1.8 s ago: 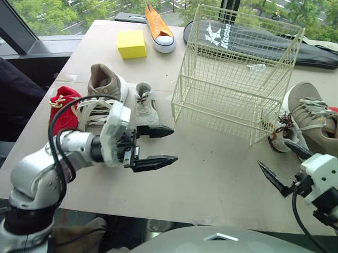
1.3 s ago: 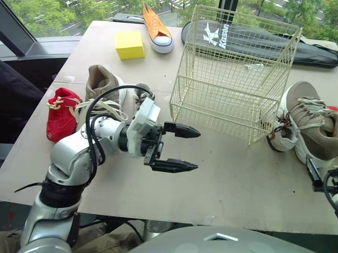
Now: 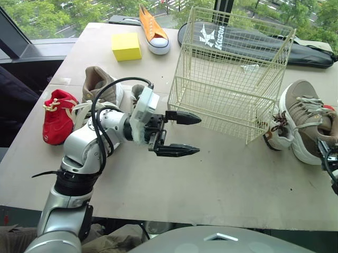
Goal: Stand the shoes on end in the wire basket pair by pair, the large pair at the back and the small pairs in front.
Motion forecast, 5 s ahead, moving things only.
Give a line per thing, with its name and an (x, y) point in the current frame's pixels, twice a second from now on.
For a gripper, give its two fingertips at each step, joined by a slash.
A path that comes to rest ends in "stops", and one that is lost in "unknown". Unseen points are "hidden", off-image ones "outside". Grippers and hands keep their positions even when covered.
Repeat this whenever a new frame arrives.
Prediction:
large taupe sneaker: (307, 121) (307, 121) (308, 122) (318, 87) (306, 44) (243, 67) (207, 76) (212, 60) (218, 45) (252, 26) (270, 17)
small white shoe with brown laces: (278, 128) (279, 128) (279, 128) (280, 129) (281, 129) (284, 130) (285, 130) (283, 129) stops
left gripper: (202, 120)/(200, 150) (202, 121)/(200, 151) (202, 121)/(201, 151) (204, 101)/(206, 128) (202, 70)/(208, 92) (191, 63)/(195, 85) (186, 55)/(190, 74) (189, 44)/(195, 58) (193, 33)/(201, 43) (181, 66)/(194, 83) (175, 85)/(191, 110)
right gripper: (318, 140)/(337, 132) (316, 137)/(337, 132) (317, 137)/(334, 133) (324, 138)/(332, 135) outside outside (242, 63)/(242, 52) (224, 58)/(227, 50) (206, 53)/(211, 49) (256, 25)/(260, 20) (281, 11)/(285, 5)

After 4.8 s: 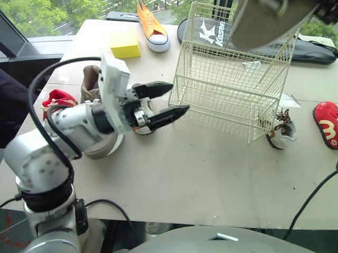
large taupe sneaker: (272, 15) (267, 20) (267, 38) (276, 41) (275, 44) (268, 44) (269, 44) (277, 45) (280, 46) (282, 47) (284, 47)
large taupe sneaker: (102, 111) (102, 111) (102, 111) (108, 109) (108, 109) (105, 110) (105, 110) (110, 108) (122, 98) (164, 56) (206, 14)
small white shoe with brown laces: (281, 128) (283, 128) (281, 128) (286, 130) (286, 130) (282, 128) (282, 128) (287, 131) (290, 133) (291, 134) (292, 135)
small white shoe with brown laces: (143, 109) (144, 109) (144, 109) (148, 108) (148, 108) (146, 109) (146, 108) (150, 107) (153, 106) (154, 106) (156, 105)
small red shoe: (329, 125) (330, 126) (329, 125) (332, 128) (332, 129) (329, 127) (329, 126) hidden hidden hidden (335, 132)
left gripper: (173, 86)/(190, 107) (177, 85)/(193, 114) (171, 80)/(187, 109) (177, 81)/(191, 109) (196, 92)/(204, 121) (212, 103)/(216, 133) (171, 94)/(179, 111) (90, 107)/(92, 110) (108, 106)/(110, 110) outside outside
right gripper: (285, 8)/(289, 3) (275, 15)/(277, 9) (259, 49)/(261, 43) (289, 47)/(305, 26) outside outside (247, 155)/(266, 123) (223, 159)/(228, 109) (225, 155)/(233, 108) (241, 134)/(264, 96) (258, 113)/(294, 84)

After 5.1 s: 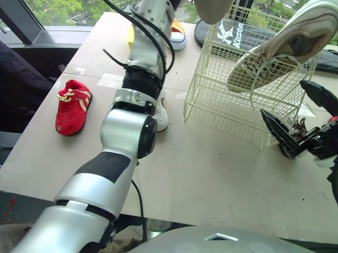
large taupe sneaker: (285, 47) (286, 48) (287, 49) (289, 49) (287, 50) (285, 51) (277, 50) (284, 50) (282, 49) stops
large taupe sneaker: (214, 5) (232, 14) (251, 24) (251, 25) (252, 32) (257, 34) (247, 36) (253, 35) (251, 34) stops
left gripper: outside outside (239, 16)/(243, 25) (239, 13)/(243, 22) (232, 24)/(238, 32) (232, 35)/(247, 54) (209, 61)/(227, 77) (187, 79)/(194, 106) (192, 94)/(195, 121) (194, 96)/(194, 125) (197, 103)/(194, 135)
right gripper: (261, 109)/(301, 81) (279, 101)/(318, 80) (297, 93)/(335, 79) (329, 86)/(337, 79) outside outside outside (316, 124)/(337, 119) (304, 144)/(335, 138) (297, 149)/(324, 142) (289, 145)/(303, 139)

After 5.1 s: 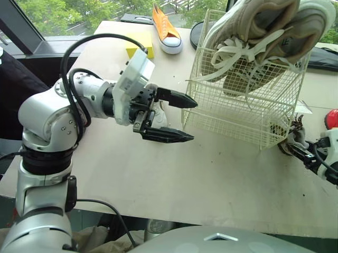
large taupe sneaker: (280, 47) (283, 47) (280, 46) (282, 47) (284, 48) (285, 48) stops
large taupe sneaker: (249, 33) (253, 33) (250, 32) (253, 32) (256, 33) (257, 33) (256, 33) (256, 33) (256, 33) (256, 33) (259, 34)
small white shoe with brown laces: (292, 134) (330, 108) (283, 143) (272, 107) (261, 70) (255, 66) (257, 69) (267, 69) (302, 53) (281, 78) (272, 87)
left gripper: (198, 105)/(194, 138) (222, 85)/(226, 118) (257, 98)/(258, 122) (249, 87)/(252, 103) (242, 75)/(246, 83) (236, 73)/(241, 82) (230, 68)/(236, 81) (222, 55)/(231, 74) (198, 87)/(201, 107) (205, 84)/(211, 103) (202, 88)/(208, 106)
right gripper: (287, 144)/(298, 139) (334, 129)/(337, 125) (322, 150)/(319, 135) (301, 141)/(304, 118) (279, 131)/(289, 102) (257, 110)/(263, 93) (249, 95)/(252, 89) (264, 95)/(268, 89) (305, 76)/(309, 71) (285, 91)/(289, 85) (273, 107)/(292, 90)

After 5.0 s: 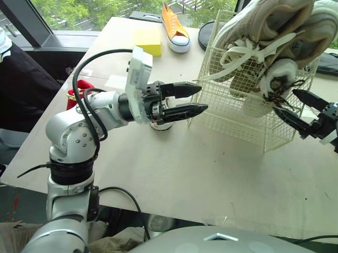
small white shoe with brown laces: (161, 105) (160, 105) (161, 105) (167, 104) (167, 42) (214, 31) (229, 55) (229, 67) (229, 76) stops
left gripper: (202, 88)/(208, 106) (170, 91)/(175, 101) (150, 102)/(152, 104) (156, 104)/(159, 106) (151, 38)/(155, 42) (195, 28)/(199, 33) (212, 55)/(215, 60) (200, 70)/(205, 85) (183, 81)/(191, 108) (234, 77)/(245, 106) (248, 82)/(258, 110)
right gripper: (273, 107)/(292, 90) (274, 136)/(293, 108) (250, 165)/(261, 123) (245, 167)/(257, 127) (260, 149)/(281, 116) (272, 137)/(303, 105) (288, 125)/(322, 89) (298, 123)/(330, 94) (306, 124)/(336, 105) outside outside

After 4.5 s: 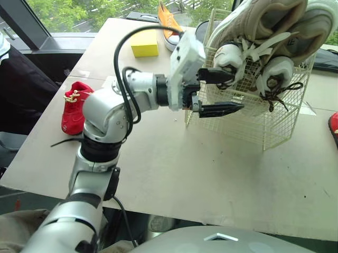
small red shoe: (335, 131) (336, 130) hidden hidden hidden (222, 114) (200, 117) (198, 80) (207, 82) (223, 83) (262, 85)
left gripper: (234, 77)/(245, 106) (248, 82)/(258, 110) (253, 85)/(262, 114) (252, 87)/(259, 113) (230, 85)/(236, 100) (208, 82)/(212, 87) (202, 108)/(205, 116) (194, 78)/(198, 82) (199, 77)/(205, 87) (202, 79)/(208, 96) (198, 94)/(203, 118)
right gripper: outside outside outside outside outside (259, 112)/(252, 102) (233, 104)/(224, 97) (239, 112)/(247, 87) (228, 102)/(234, 88) (228, 95)/(232, 91) (266, 98)/(270, 94)

